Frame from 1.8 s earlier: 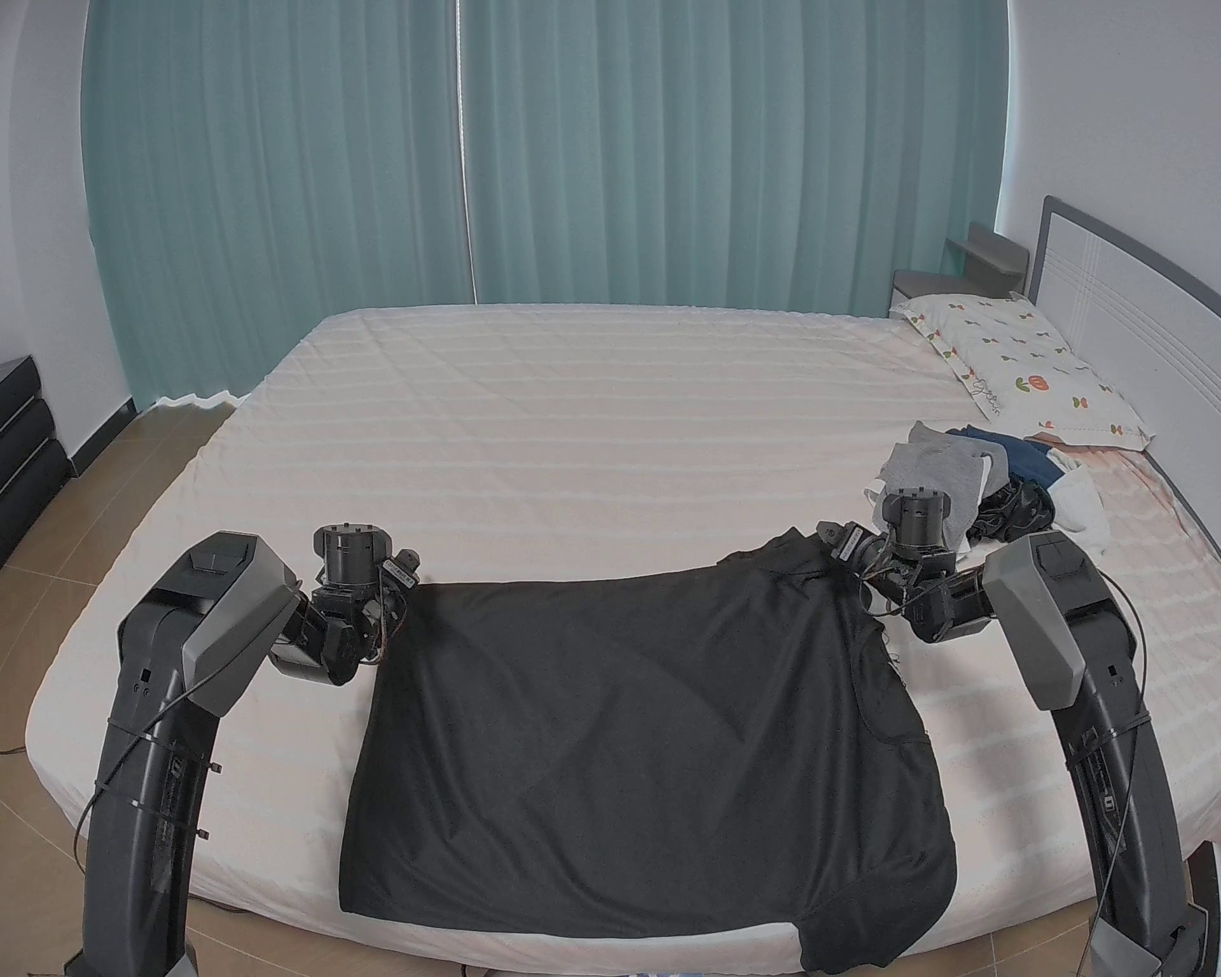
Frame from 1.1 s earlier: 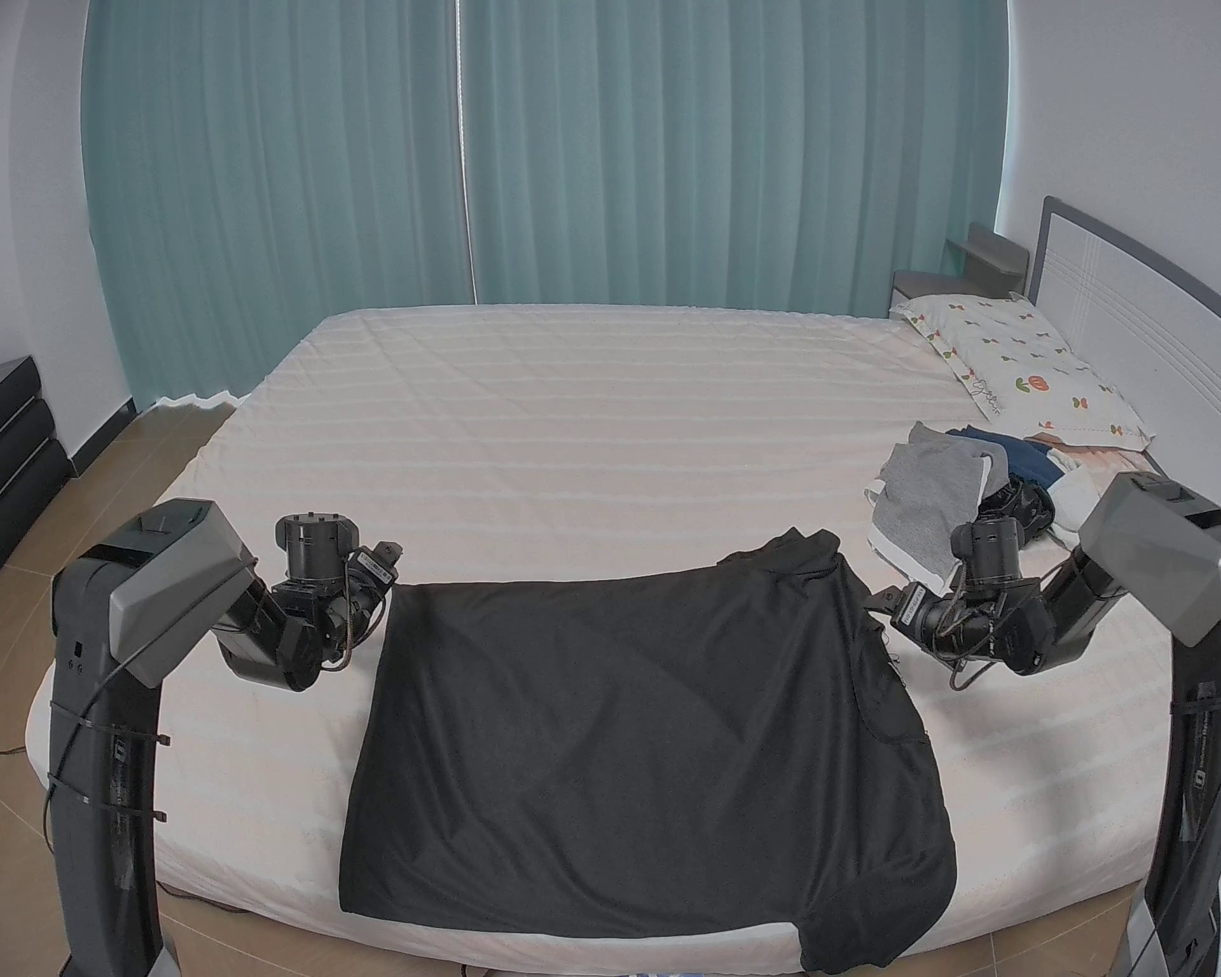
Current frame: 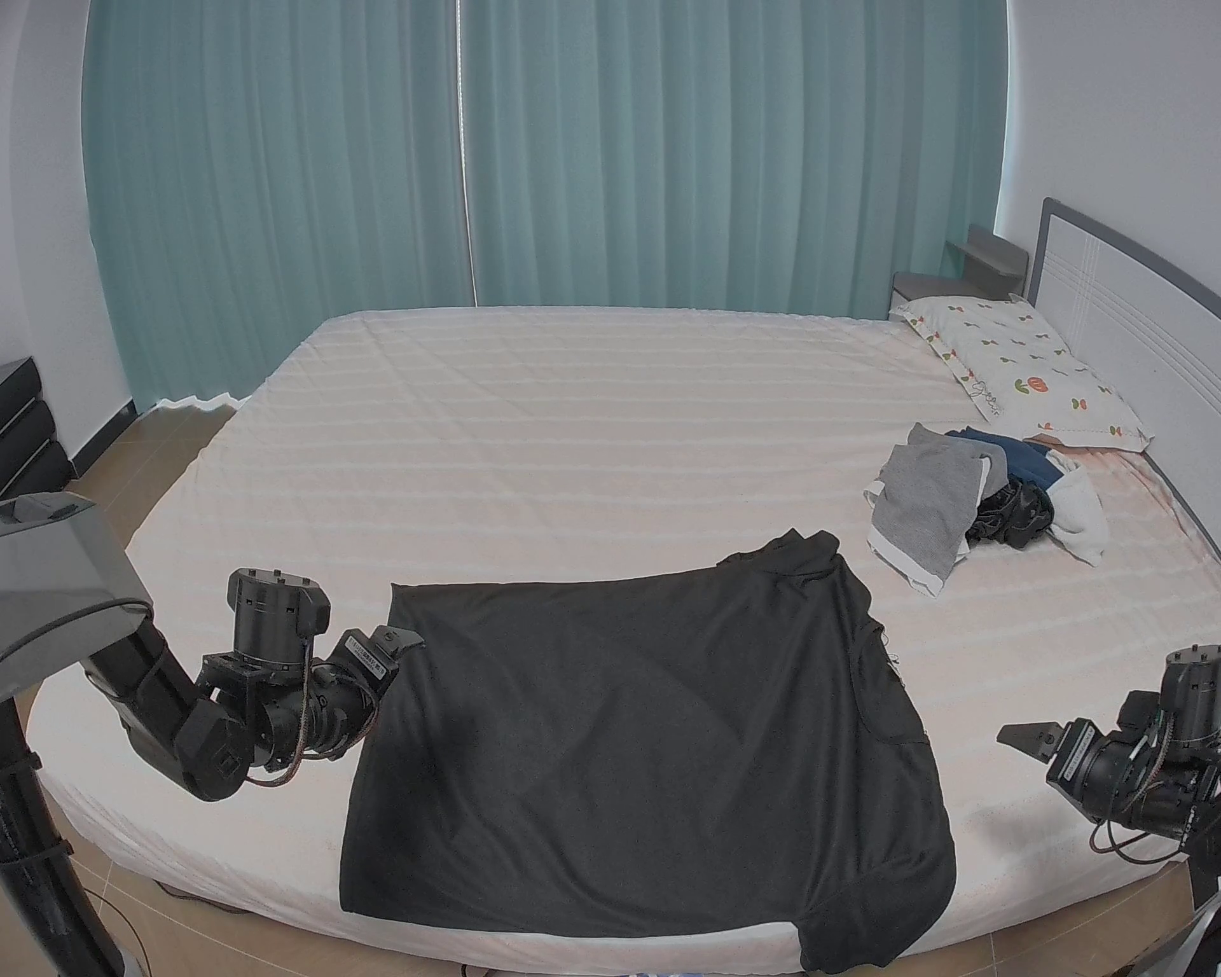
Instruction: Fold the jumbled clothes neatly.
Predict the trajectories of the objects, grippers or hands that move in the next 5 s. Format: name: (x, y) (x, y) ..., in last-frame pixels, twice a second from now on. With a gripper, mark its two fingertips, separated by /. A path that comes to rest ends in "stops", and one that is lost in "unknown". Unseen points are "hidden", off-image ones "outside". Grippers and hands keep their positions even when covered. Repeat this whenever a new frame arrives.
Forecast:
black T-shirt: (660, 752) (660, 752) (660, 751) (659, 738) (656, 703) (656, 696) (656, 676) (656, 668) (656, 669) (656, 677) (656, 688)
robot's left gripper: (368, 713)/(418, 641) (367, 714)/(408, 632) (356, 731)/(396, 650) (349, 772)/(392, 695) (350, 793)/(392, 718) (346, 818)/(397, 753) (352, 811)/(410, 760) (358, 789)/(419, 745) (358, 791)/(413, 740) (356, 788)/(411, 736) (351, 795)/(414, 759)
robot's right gripper: (1006, 727)/(1052, 771) (1055, 681)/(1088, 734) (1026, 647)/(1063, 697) (1001, 709)/(1040, 745) (999, 737)/(1037, 772) (985, 756)/(1027, 786) (967, 752)/(1010, 780) (957, 741)/(1004, 768) (920, 741)/(974, 765) (916, 749)/(970, 773) (908, 752)/(963, 774)

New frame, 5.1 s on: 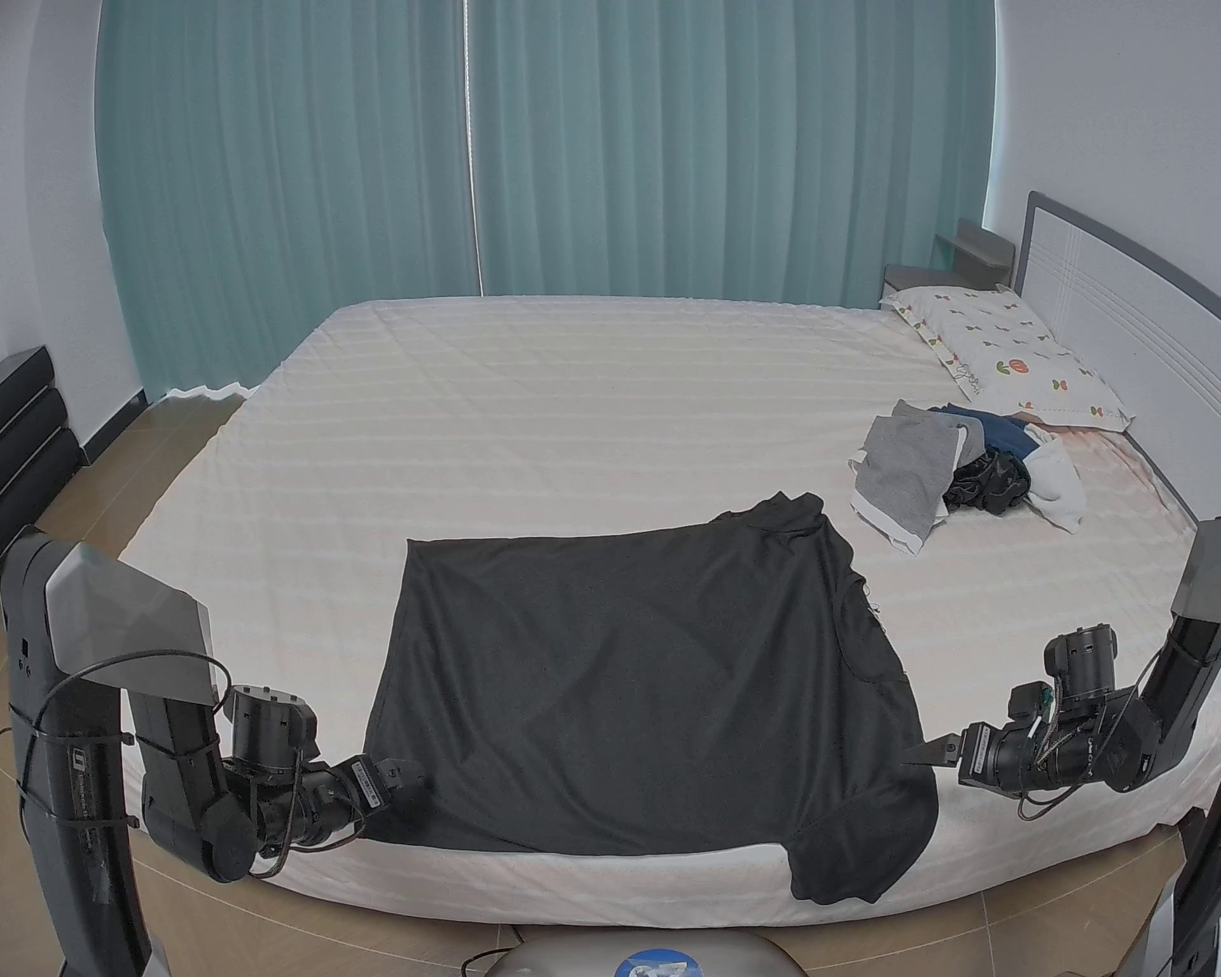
robot's left gripper: (352, 798)/(417, 767) (363, 809)/(431, 793) (357, 812)/(423, 798) (365, 808)/(368, 807) (360, 798)/(363, 797) stops
robot's right gripper: (907, 752)/(962, 774) (905, 753)/(960, 774) (899, 754)/(955, 775) (902, 752)/(958, 772) (896, 736)/(954, 756) (896, 731)/(918, 738) (895, 664)/(899, 666) (889, 668)/(942, 699) (865, 743)/(925, 758) (870, 752)/(916, 763) (924, 771)/(927, 772)

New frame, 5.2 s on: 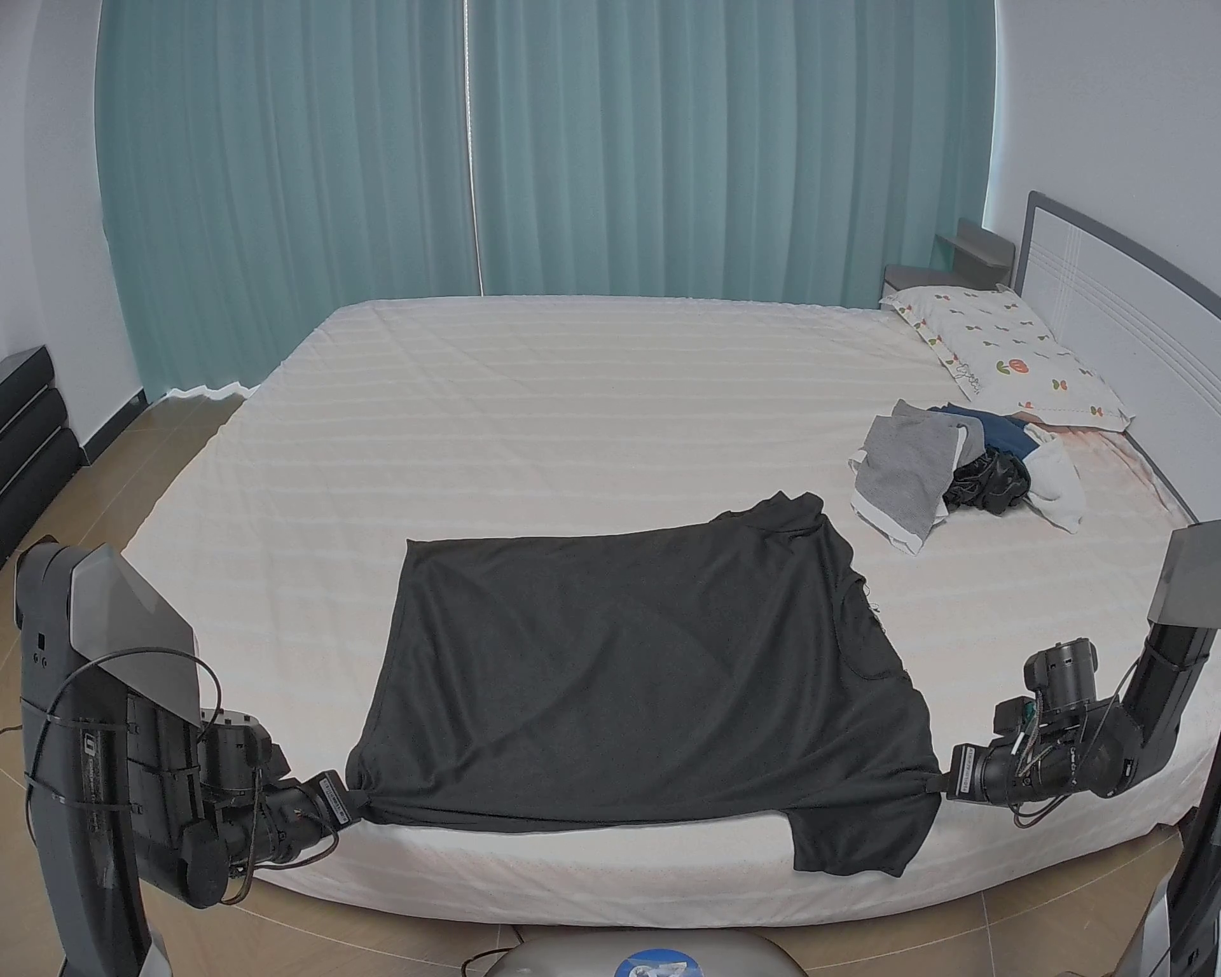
black T-shirt: (653, 677) (654, 691) (656, 708) (654, 730) (651, 743) (648, 732) (646, 703) (645, 690) stops
robot's left gripper: (360, 796)/(363, 794) (345, 819)/(349, 818) (333, 831)/(337, 831) (327, 880)/(331, 880) (317, 900)/(322, 900) (317, 844)/(321, 844) (322, 750)/(326, 747) (308, 725)/(311, 722) (317, 765)/(321, 763) (330, 717)/(333, 714) (356, 698)/(359, 695)
robot's right gripper: (932, 779)/(935, 780) (946, 810)/(949, 810) (954, 840)/(958, 840) (961, 853)/(964, 853) (966, 861)/(970, 860) (969, 822)/(972, 822) (964, 728)/(967, 729) (964, 709)/(967, 710) (972, 722)/(975, 723) (952, 694)/(955, 695) (922, 684)/(925, 685)

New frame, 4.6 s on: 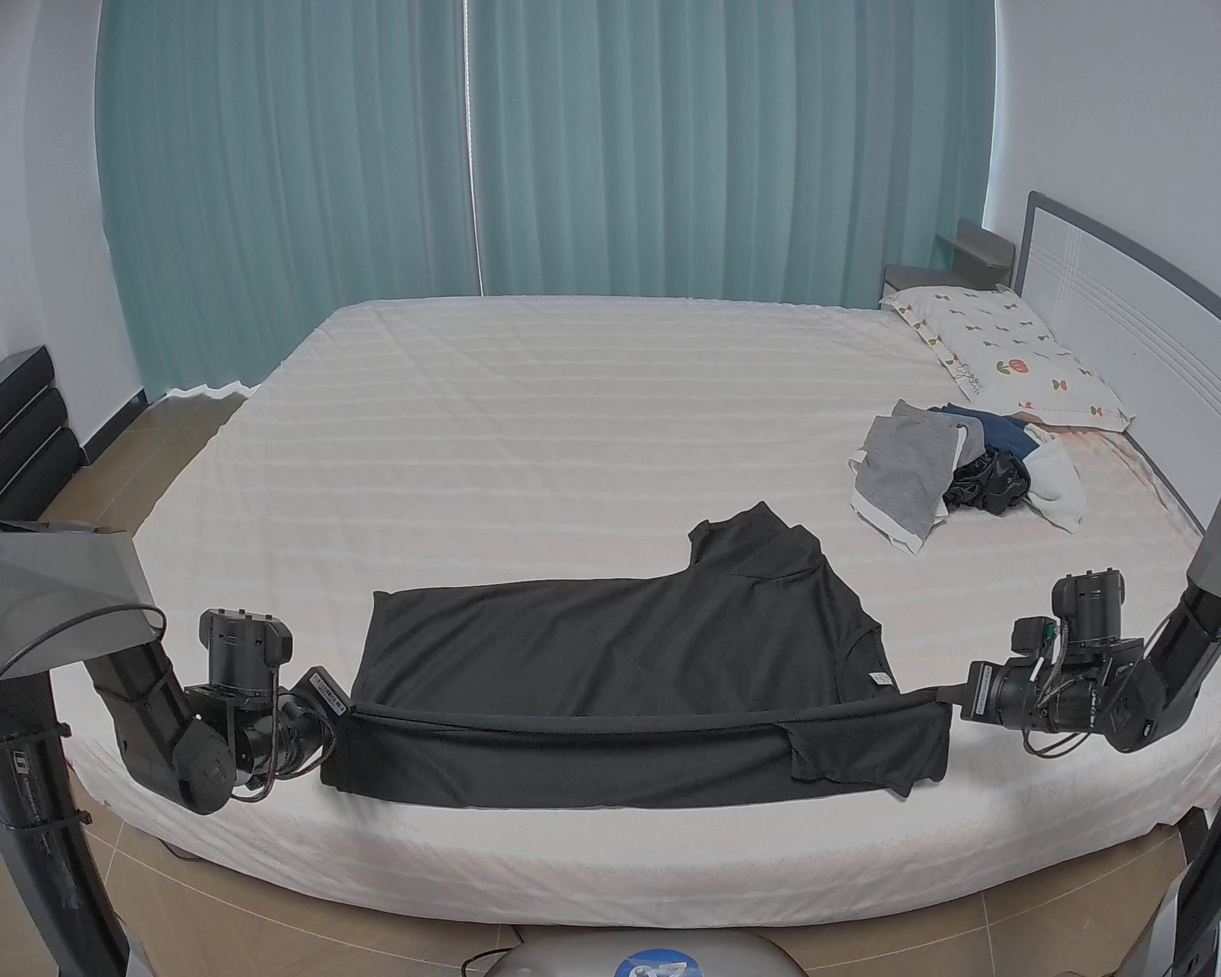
robot's left gripper: (336, 709)/(339, 706) (358, 699)/(361, 695) (344, 720)/(386, 657) (322, 732)/(360, 665) (330, 764)/(374, 701) (323, 790)/(379, 740) (332, 772)/(387, 724) (347, 753)/(350, 750) (346, 758)/(349, 755) (334, 755)/(338, 752) (327, 780)/(331, 778)
robot's right gripper: (945, 689)/(948, 689) (917, 686)/(920, 687) (878, 667)/(934, 694) (898, 673)/(950, 724) (863, 720)/(914, 779) (849, 711)/(893, 769) (846, 729)/(892, 785) (853, 725)/(903, 779) (874, 741)/(881, 748) (898, 747)/(902, 751) (903, 769)/(908, 773)

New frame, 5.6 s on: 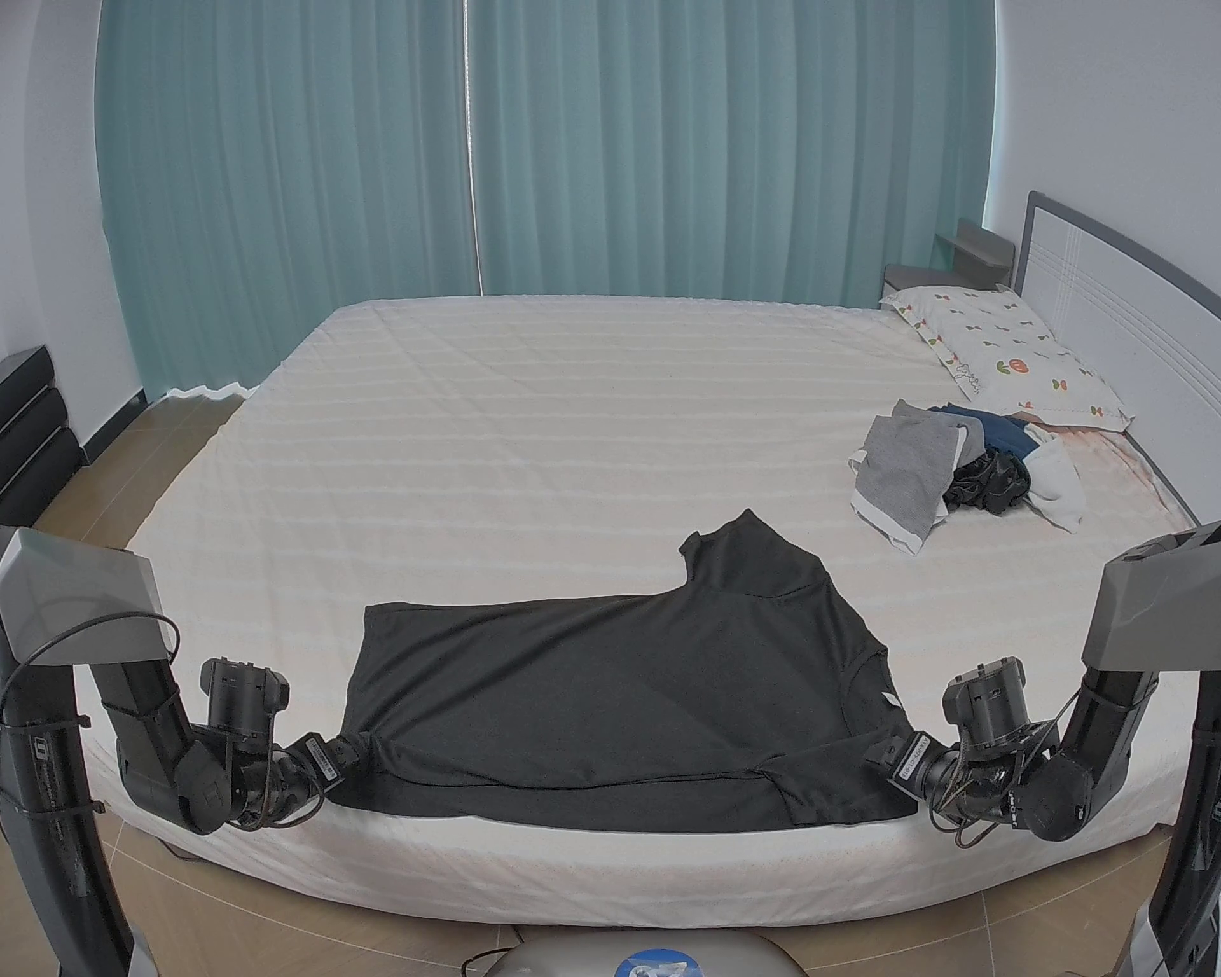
robot's left gripper: (298, 793)/(353, 757) (274, 753)/(327, 701) (307, 746)/(365, 699) (325, 745)/(390, 706) (351, 729)/(359, 725) (337, 710)/(340, 707) (331, 712)/(333, 709) (334, 720)/(337, 717) stops
robot's right gripper: (874, 750)/(929, 788) (890, 693)/(945, 743) (901, 701)/(956, 747) (930, 707)/(986, 749) (916, 697)/(973, 738) (894, 694)/(953, 732) (875, 704)/(933, 735) (866, 706)/(924, 729) (858, 706)/(916, 727) (846, 732)/(906, 748) (870, 743)/(879, 746)

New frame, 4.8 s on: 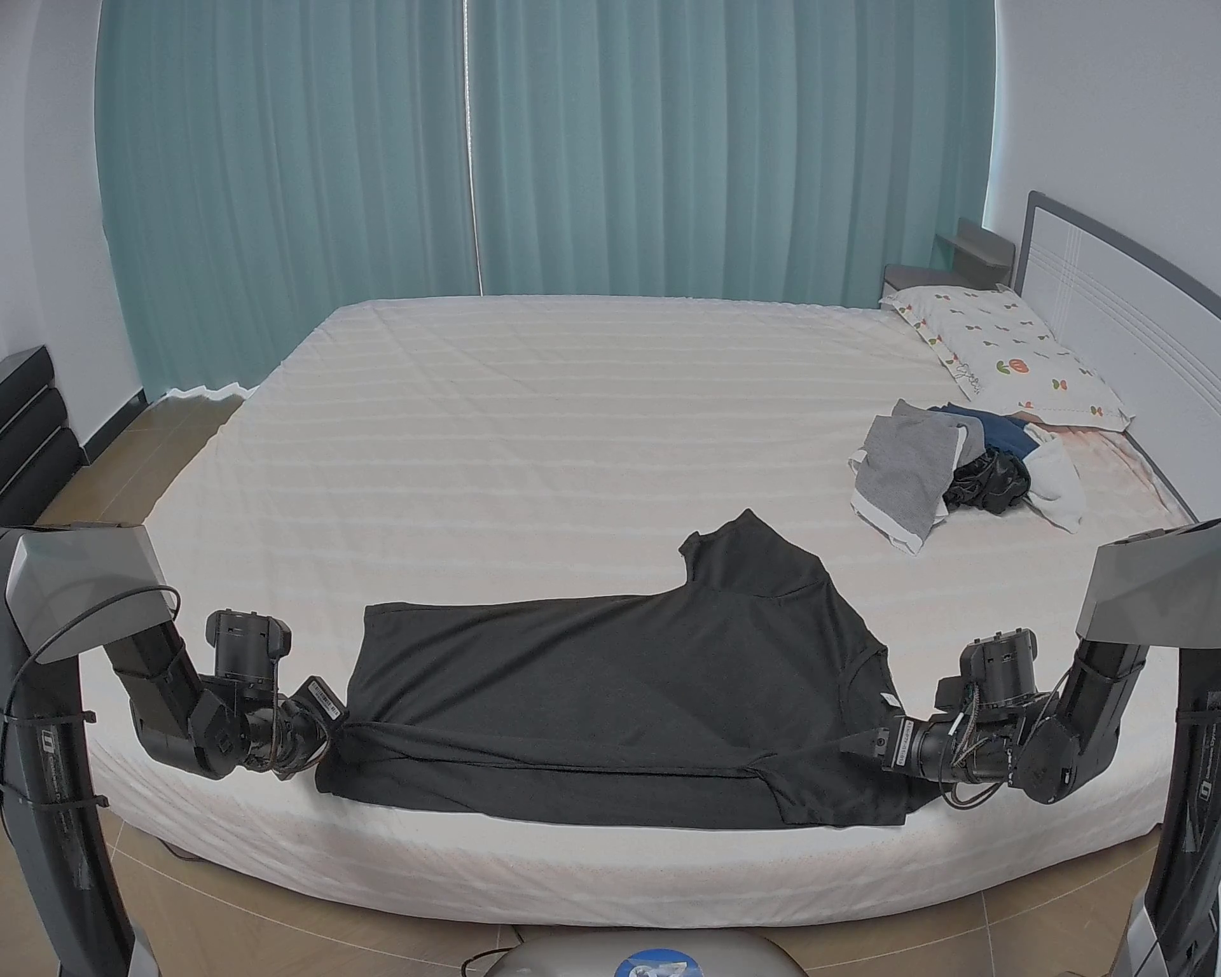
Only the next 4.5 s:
robot's left gripper: (335, 726)/(338, 723) (335, 724)/(338, 721) (335, 720)/(338, 717) (315, 738)/(357, 691) (320, 748)/(374, 697) (345, 759)/(408, 727) (356, 731)/(367, 726) (360, 688)/(363, 685) (351, 698)/(359, 688) (331, 729)/(379, 675)
robot's right gripper: (845, 737)/(897, 750) (889, 722)/(893, 723) (896, 704)/(899, 706) (873, 706)/(903, 719) (871, 694)/(926, 723) (871, 694)/(926, 722) (871, 695)/(926, 723) (869, 694)/(925, 722) (865, 690)/(921, 718) (851, 690)/(906, 716)

